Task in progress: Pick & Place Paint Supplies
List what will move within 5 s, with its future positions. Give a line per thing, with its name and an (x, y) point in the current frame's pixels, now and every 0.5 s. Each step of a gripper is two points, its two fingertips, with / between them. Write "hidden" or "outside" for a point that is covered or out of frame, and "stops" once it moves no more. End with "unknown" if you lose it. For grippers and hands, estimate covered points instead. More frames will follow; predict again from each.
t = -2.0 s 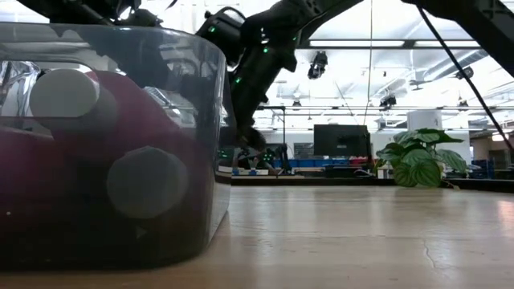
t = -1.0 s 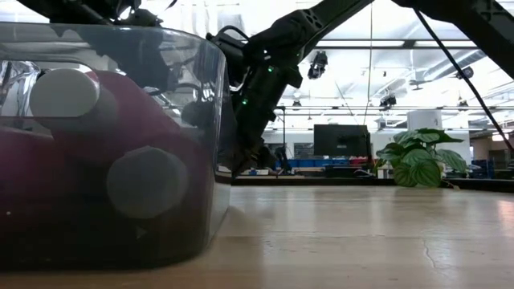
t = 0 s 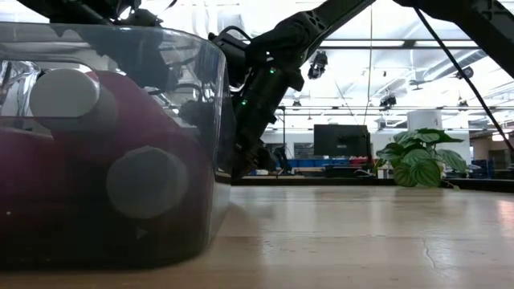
robot's left gripper: (174, 85)/(176, 80) (174, 85)/(176, 80) (172, 88)/(174, 82) (171, 88)/(173, 83) (171, 89)/(173, 84) (171, 89)/(172, 84) (171, 89)/(172, 84) (174, 85)/(174, 76) (198, 125)/(198, 116) (215, 167)/(211, 156) (214, 175)/(211, 174)
robot's right gripper: (206, 191)/(216, 195) (209, 174)/(218, 178) (236, 138)/(242, 145) (305, 105)/(306, 114) (326, 89)/(325, 98) stops

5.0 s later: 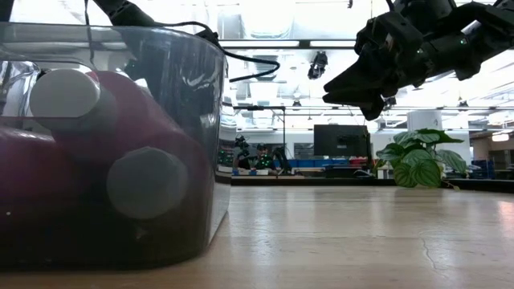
robot's left gripper: (214, 175)/(211, 174) (207, 188)/(203, 188) (205, 194)/(203, 194) (204, 195)/(204, 195) (199, 189)/(199, 189) (192, 154)/(192, 154) (147, 112)/(147, 111) (83, 116)/(83, 115) (46, 139)/(46, 138) (44, 167)/(43, 167) (42, 166)/(42, 166)

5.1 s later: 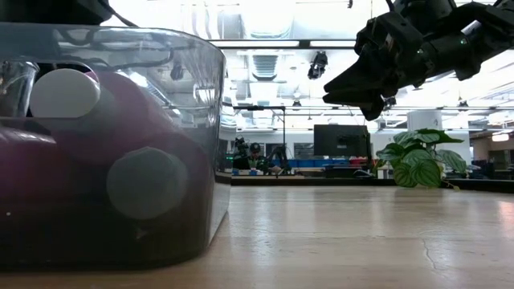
robot's left gripper: (42, 166)/(42, 166) (48, 168)/(45, 165) (51, 170)/(44, 162) (66, 153)/(60, 141) (164, 93)/(163, 75) (195, 38)/(197, 23) (195, 33)/(195, 18) (195, 33)/(195, 19) (191, 49)/(190, 35) (189, 52)/(189, 39) (189, 52)/(189, 39)
robot's right gripper: (324, 91)/(324, 100) (324, 91)/(324, 100) (324, 91)/(324, 100) (324, 91)/(324, 100) (324, 91)/(324, 100) (324, 91)/(324, 100) (324, 91)/(324, 100) (324, 91)/(324, 100) (324, 91)/(324, 100) (324, 90)/(324, 100) (331, 79)/(331, 95)

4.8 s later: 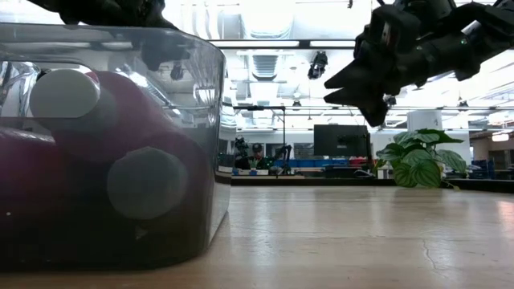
robot's left gripper: (189, 52)/(189, 39) (186, 60)/(185, 47) (177, 74)/(176, 62) stops
robot's right gripper: (325, 87)/(325, 99) (361, 84)/(364, 105) (433, 86)/(448, 104) (506, 118)/outside outside outside outside outside (483, 163)/(484, 164) (331, 122)/(332, 122) (246, 124)/(246, 124)

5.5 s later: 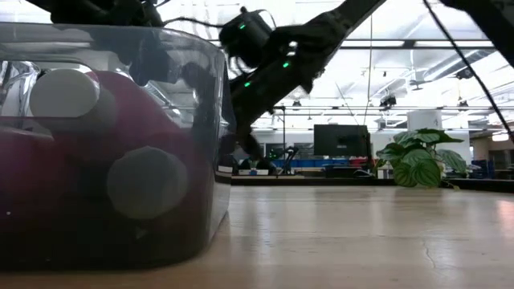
robot's right gripper: (185, 153)/(185, 153) (165, 168)/(166, 169) (164, 168)/(171, 174) (163, 166)/(172, 175) (183, 103)/(190, 112) (262, 66)/(264, 77) (324, 56)/(323, 67) (339, 54)/(336, 65) stops

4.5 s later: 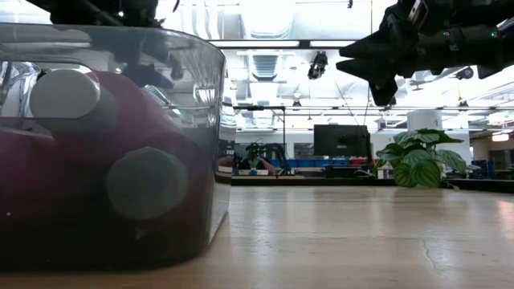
robot's left gripper: (171, 82)/(176, 63) (166, 81)/(178, 56) (189, 112)/(210, 94) (189, 174)/(217, 163) (188, 193)/(216, 184) (189, 195)/(195, 193) (192, 193)/(192, 193) (190, 154)/(190, 153) (119, 87)/(119, 87) (4, 41)/(4, 41) outside

